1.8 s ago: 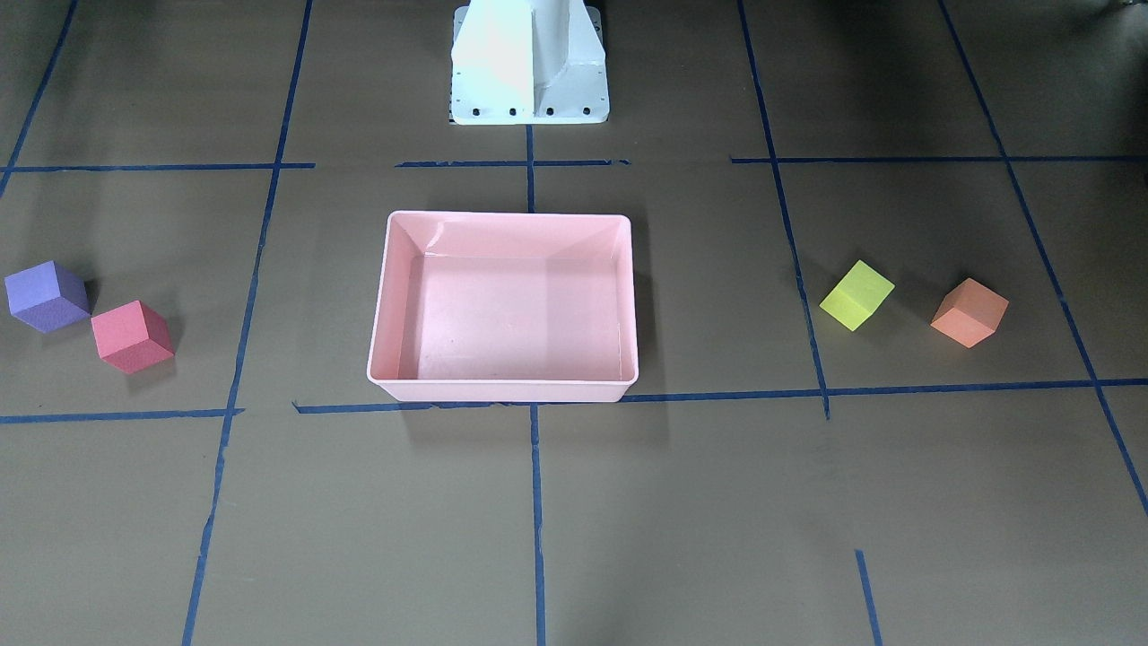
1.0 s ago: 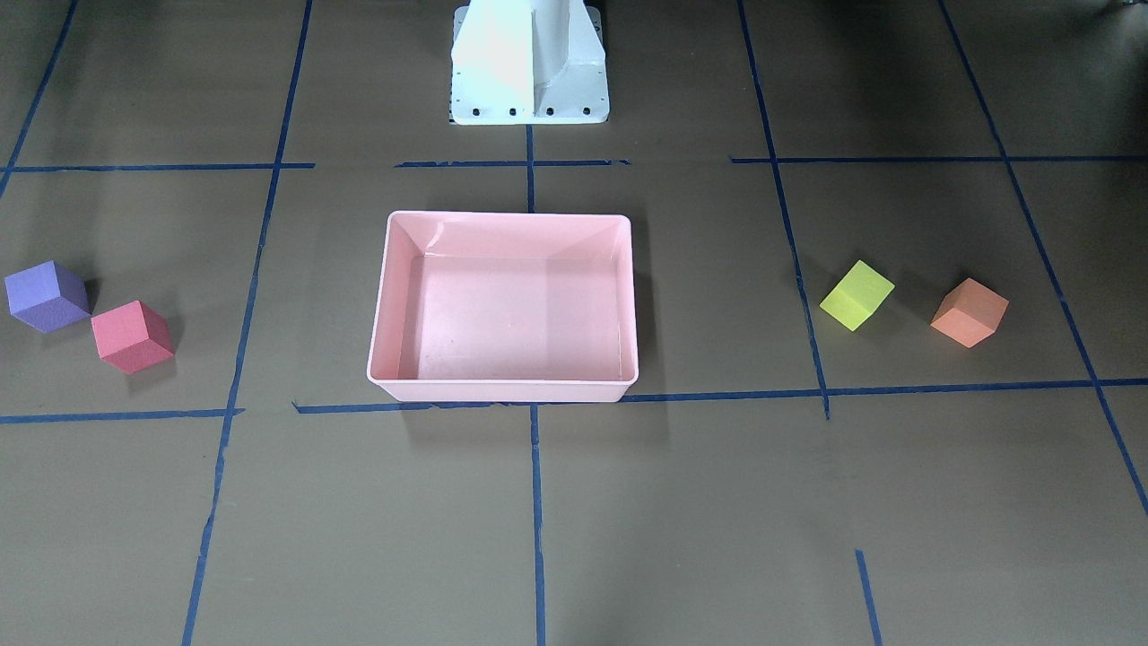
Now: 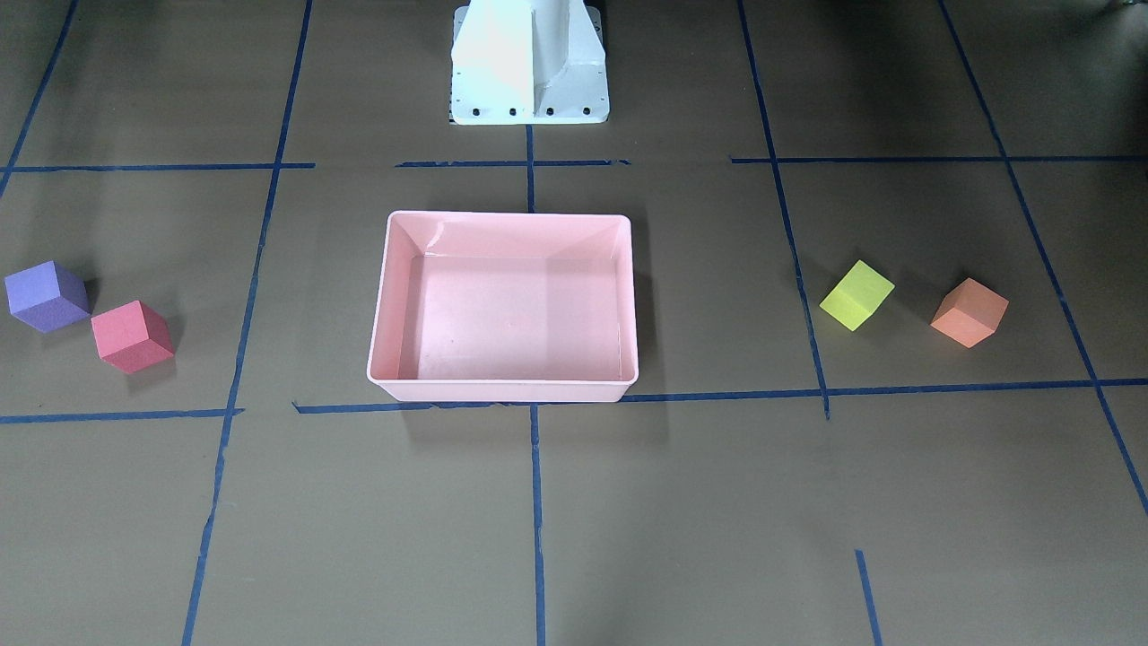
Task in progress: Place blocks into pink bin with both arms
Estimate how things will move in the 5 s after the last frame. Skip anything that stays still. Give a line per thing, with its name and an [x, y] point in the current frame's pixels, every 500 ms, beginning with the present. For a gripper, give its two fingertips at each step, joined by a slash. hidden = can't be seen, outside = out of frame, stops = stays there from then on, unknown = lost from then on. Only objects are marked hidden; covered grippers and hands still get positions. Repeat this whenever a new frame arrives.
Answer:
orange block: [970, 312] [970, 312] [970, 312] [968, 312] [965, 312] [964, 312] [964, 312] [940, 304] [903, 292] [782, 280] [606, 268]
robot's left gripper: outside outside/[1090, 210] [1068, 272]/[1009, 241] [1027, 301]/[973, 265] [997, 309]/[946, 273] [1010, 319]/[955, 285] [997, 318]/[945, 286] [967, 317]/[933, 295] [932, 295]/[896, 276] [779, 274]/[741, 257] [622, 264]/[583, 252]

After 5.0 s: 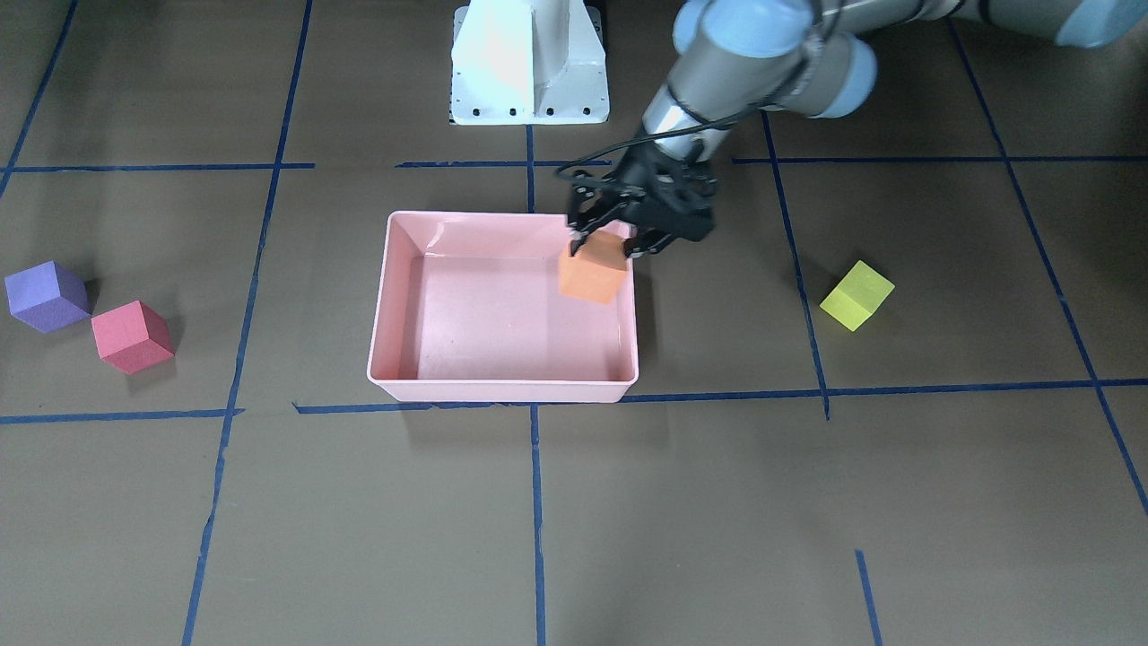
orange block: [594, 267] [581, 297] [568, 328] [560, 348] stops
purple block: [47, 296] [47, 296] [47, 296] [49, 295] [55, 291] [62, 286] [93, 272] [185, 231] [285, 221] [389, 231] [465, 245]
robot's left gripper: [614, 266]/[575, 254] [589, 281]/[534, 266] [609, 268]/[542, 248] [634, 263]/[566, 242] [637, 264]/[569, 243] [666, 259]/[598, 236] [780, 247]/[713, 221] [878, 249]/[811, 219] [924, 273]/[861, 237] [921, 301]/[863, 263] [917, 319]/[861, 281]
robot's right gripper: outside outside [23, 226]/outside [53, 266]/outside [67, 278]/outside [73, 290]/[24, 304] [100, 255]/[55, 267] [227, 210]/[183, 218] [424, 209]/[383, 210] [473, 225]/[434, 224] [500, 229]/[436, 225]

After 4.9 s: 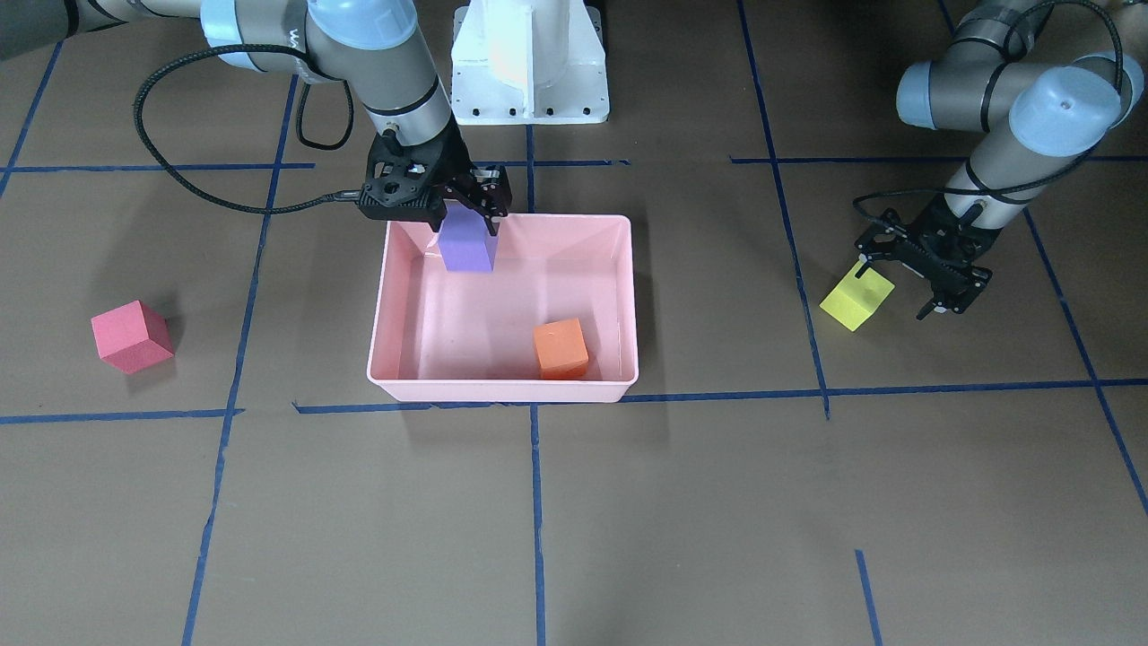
purple block: [466, 239] [461, 264] stops
yellow block: [857, 294] [857, 294] [856, 296] [854, 298] [852, 300] [797, 292] [734, 288] [653, 289] [595, 291] stops
robot's left gripper: [917, 315]/[860, 277] [912, 320]/[859, 282] [885, 309]/[836, 269] [868, 314]/[822, 275] [865, 320]/[826, 288] [838, 315]/[806, 293] [709, 290]/[674, 269] [588, 258]/[550, 236] [590, 253]/[529, 217] stops
robot's right gripper: [493, 230]/[441, 227] [501, 227]/[437, 224] [499, 226]/[435, 223] [477, 221]/[411, 218] [410, 225]/[344, 219] [333, 237]/[268, 224] [271, 255]/[203, 241] [222, 280]/[144, 274] [181, 294]/[97, 306] [150, 316]/[73, 342] [159, 317]/[88, 345]

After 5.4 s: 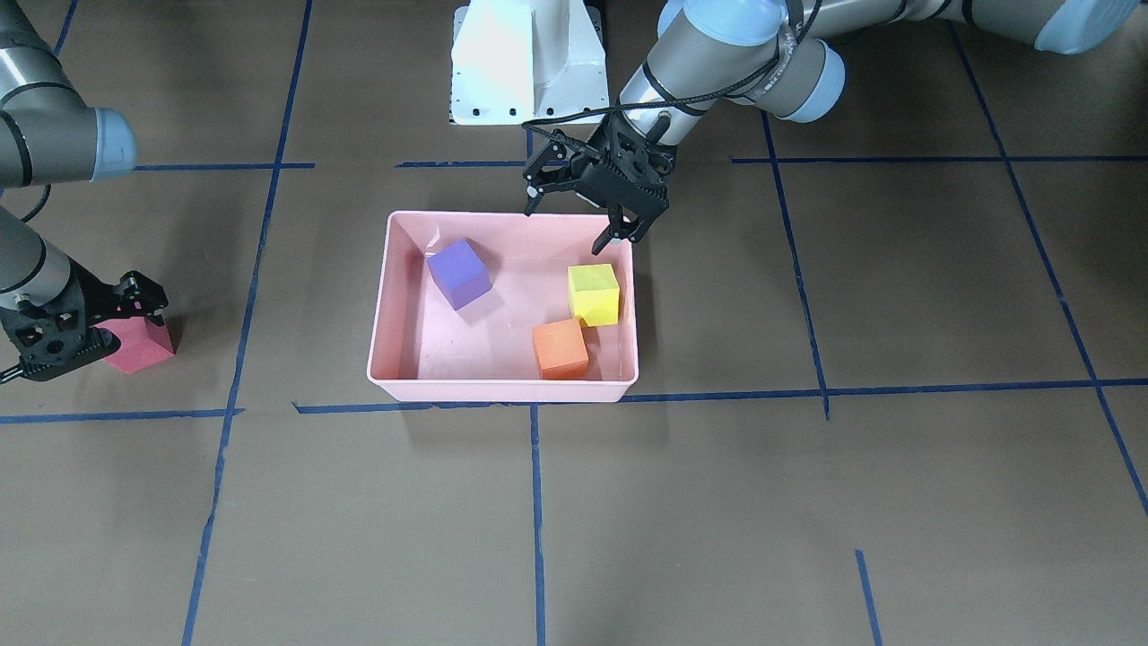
pinkish-red block: [133, 336] [148, 334] [163, 332] [286, 306] [378, 298] [470, 291] [535, 285] stops
robot's left gripper: [590, 250]/[529, 213] [591, 247]/[529, 210] [598, 243]/[536, 203] [663, 247]/[602, 208] [766, 265]/[709, 226] [843, 264]/[787, 227] [899, 265]/[841, 233] [1001, 278]/[935, 252] [1123, 281]/[1044, 262] outside/[1128, 226] outside/[1137, 203]
robot's right gripper: [157, 321]/[88, 349] [159, 325]/[92, 351] [184, 323]/[141, 341] [309, 299]/[265, 310] [463, 249]/[420, 253] [541, 252]/[500, 253] [533, 253]/[471, 256] [369, 289]/[304, 291] [93, 310]/[21, 317] outside outside

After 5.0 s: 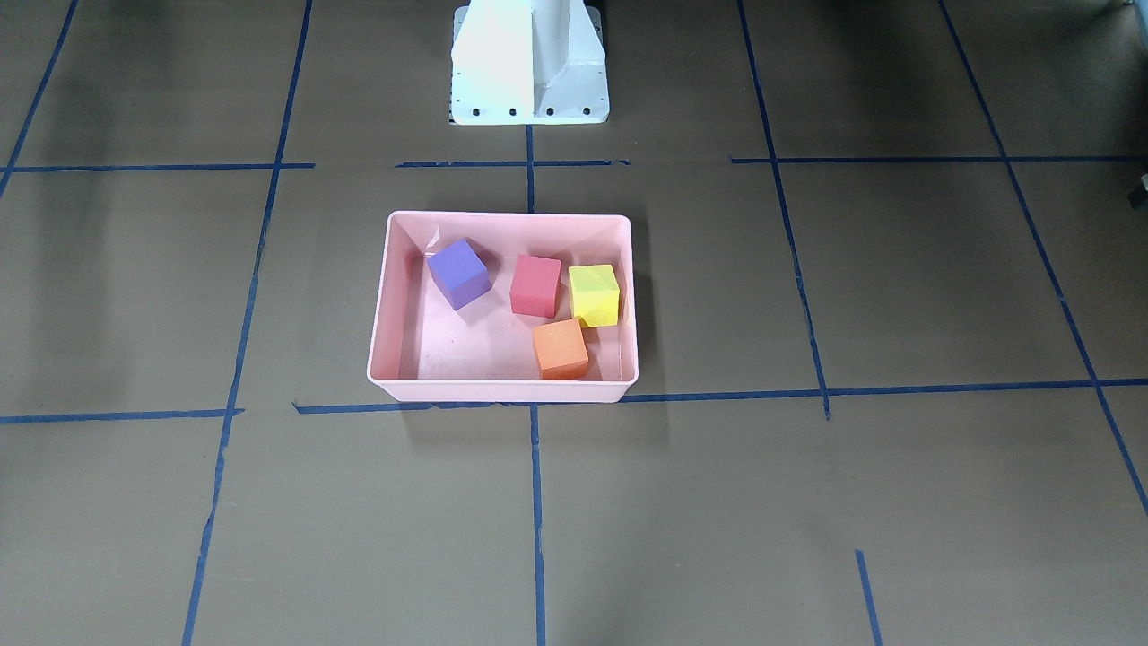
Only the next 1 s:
robot's left gripper: outside/[1137, 202] outside outside

